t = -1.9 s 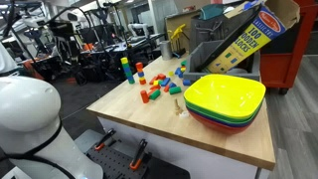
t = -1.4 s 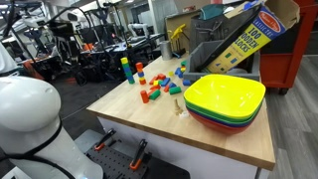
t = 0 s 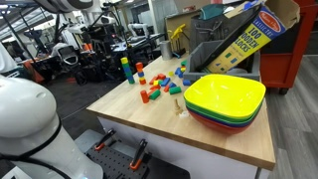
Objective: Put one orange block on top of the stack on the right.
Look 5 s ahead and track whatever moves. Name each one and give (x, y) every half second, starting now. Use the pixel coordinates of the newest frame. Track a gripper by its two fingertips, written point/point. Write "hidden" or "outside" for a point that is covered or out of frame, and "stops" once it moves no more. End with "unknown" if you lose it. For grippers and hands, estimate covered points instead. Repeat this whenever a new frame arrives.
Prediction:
gripper: (109, 62)/(100, 60) (130, 67)/(122, 65) (142, 72)/(135, 69) (151, 77)/(145, 72) (154, 77)/(149, 71) (156, 77)/(150, 72) (169, 75)/(161, 72) (185, 75)/(175, 74) (185, 75)/(176, 74) (187, 76)/(177, 75) (187, 77)/(176, 77)

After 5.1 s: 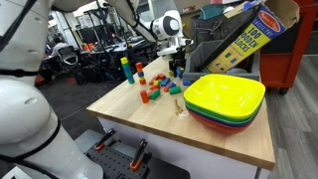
gripper: (188, 77)/(176, 77) (188, 79)/(177, 79) (185, 80)/(174, 79) (182, 81)/(171, 80) (176, 77)/(165, 75) (177, 76)/(168, 72) (184, 76)/(178, 71) (184, 79)/(178, 74) stops

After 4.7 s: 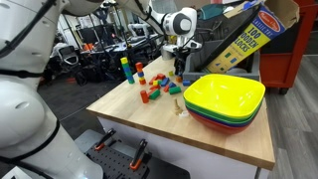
small orange block: (179, 79) (179, 79) (179, 79) (179, 79) (179, 79) (179, 79) (179, 80) (178, 80) (174, 78) (167, 73) (161, 70)
gripper: (183, 79)/(177, 75) (183, 79)/(177, 76) (184, 79)/(177, 75) (184, 78)/(177, 75) (183, 78)/(176, 75) (181, 79)/(177, 77) (180, 79)/(178, 78) (180, 79)/(177, 78) (176, 79)/(173, 78) (168, 71)/(165, 70) (162, 68)/(160, 67)

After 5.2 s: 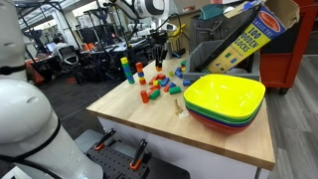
small orange block: (159, 69) (155, 67) (154, 66) (148, 62) (141, 58) (137, 55) (135, 56) (135, 58) (136, 58) (138, 59) (139, 60)
gripper: (160, 67)/(158, 67) (156, 66)/(154, 66) (156, 66)/(153, 65) (149, 60)/(146, 60) (141, 55)/(139, 55) (137, 53)/(135, 53) (135, 55)/(133, 55) (136, 56)/(133, 57) (137, 56)/(134, 57) (139, 57)/(137, 58) (140, 58)/(138, 58)

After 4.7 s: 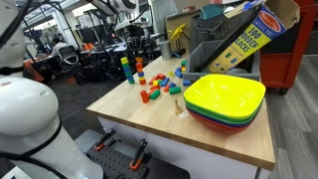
gripper: (140, 58)/(137, 58) (140, 58)/(138, 58) (141, 59)/(138, 59) (140, 59)/(137, 59) (139, 59)/(136, 60) (139, 59)/(136, 60) (139, 59)/(136, 60) (142, 57)/(134, 58) (140, 53)/(131, 53) (141, 47)/(131, 45) (147, 46)/(137, 45)

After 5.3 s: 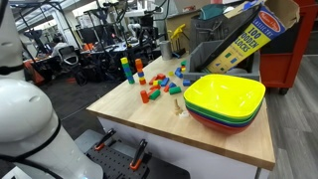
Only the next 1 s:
gripper: (153, 48)/(142, 47) (157, 52)/(146, 50) (153, 55)/(141, 53)

